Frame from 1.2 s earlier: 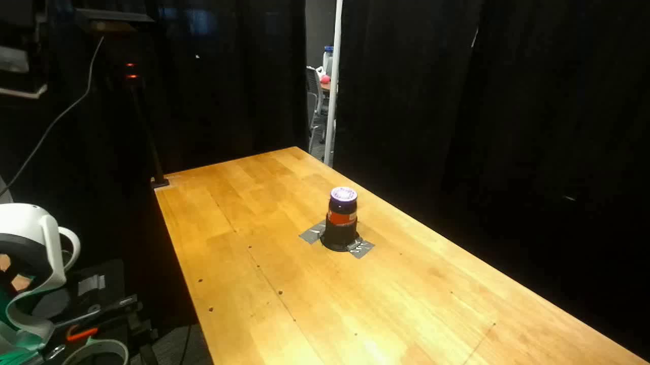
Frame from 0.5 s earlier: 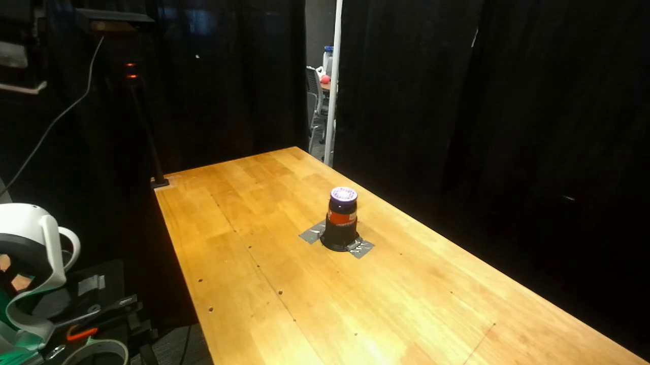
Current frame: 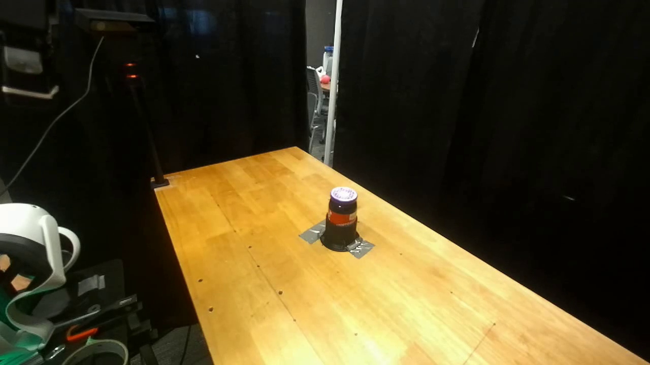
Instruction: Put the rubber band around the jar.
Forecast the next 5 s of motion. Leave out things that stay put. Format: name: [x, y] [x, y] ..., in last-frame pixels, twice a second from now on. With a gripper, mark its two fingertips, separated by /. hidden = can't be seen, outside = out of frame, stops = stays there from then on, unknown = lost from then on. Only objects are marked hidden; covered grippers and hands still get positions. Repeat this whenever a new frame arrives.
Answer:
thin beige rubber band: [30, 92] [171, 102] [268, 115] [316, 135] [338, 159] [348, 179] [350, 194] [350, 198] [353, 200] [354, 202] [344, 203]
gripper: [33, 105]/[44, 108] [190, 112]/[182, 111] [282, 122]/[269, 115] [330, 143]/[313, 137] [348, 166]/[331, 157] [359, 185]/[342, 176] [361, 203]/[345, 193] [360, 209]/[344, 199] [365, 211]/[350, 200] [366, 215]/[353, 202] [349, 210]/[338, 196]

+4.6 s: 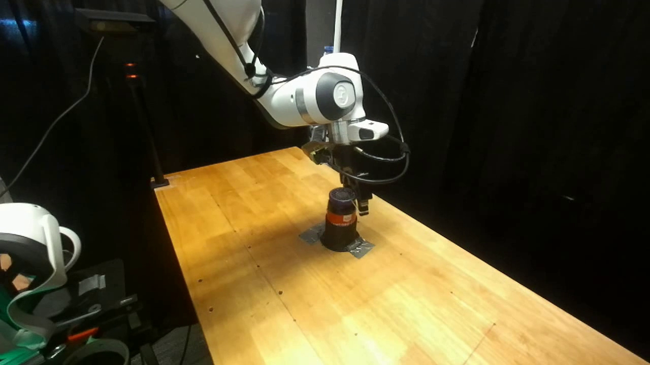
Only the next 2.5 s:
thin beige rubber band: [353, 202] [341, 204] [332, 215] [334, 209] [339, 208] [343, 208]
gripper: [364, 214]/[352, 202] [342, 212]/[331, 198] [321, 229]/[311, 213] [314, 211]/[309, 203] [302, 207]/[301, 206] [314, 190]/[312, 189]

